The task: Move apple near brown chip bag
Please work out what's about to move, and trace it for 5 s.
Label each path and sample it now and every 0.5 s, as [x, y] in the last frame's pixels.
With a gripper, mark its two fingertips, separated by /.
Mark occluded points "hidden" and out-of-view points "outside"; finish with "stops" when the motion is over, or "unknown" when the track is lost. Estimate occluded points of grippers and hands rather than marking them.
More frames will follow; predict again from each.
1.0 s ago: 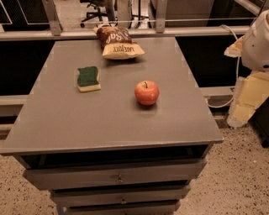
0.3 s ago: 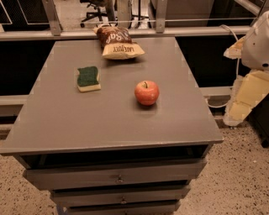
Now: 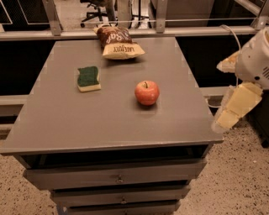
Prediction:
red apple: [147, 93] [147, 93] [147, 93] [147, 93] [147, 93] [147, 93] [147, 93] [147, 93] [147, 93] [147, 91] [152, 83]
robot gripper: [216, 129]/[218, 67] [198, 138]/[212, 84] [189, 135]/[212, 85] [186, 125]/[214, 78] [175, 121]/[208, 76] [167, 116]/[194, 71] [156, 114]/[180, 71] [145, 113]/[166, 73] [139, 110]/[158, 76] [138, 99]/[150, 79] [142, 90]/[157, 72]

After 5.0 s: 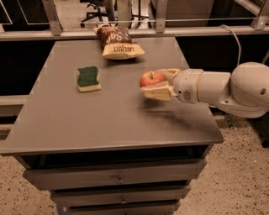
red apple: [152, 83] [163, 75] [167, 68] [166, 62] [164, 56] [160, 52] [156, 49] [152, 47] [149, 50] [147, 51] [147, 51]
robot gripper: [142, 90]/[157, 72] [152, 80]/[169, 64] [155, 73]/[173, 58] [154, 67]/[173, 53] [154, 60]/[171, 47] [150, 57]/[167, 44] [147, 54]/[163, 40] [143, 52]/[158, 39] [140, 55]/[155, 41] [138, 56]/[153, 42] [139, 59]/[159, 43]

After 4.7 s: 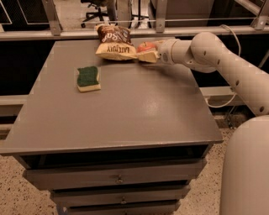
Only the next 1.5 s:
robot gripper: [137, 56]/[153, 42] [140, 61]/[161, 44] [143, 66]/[170, 45] [145, 69]/[176, 46]

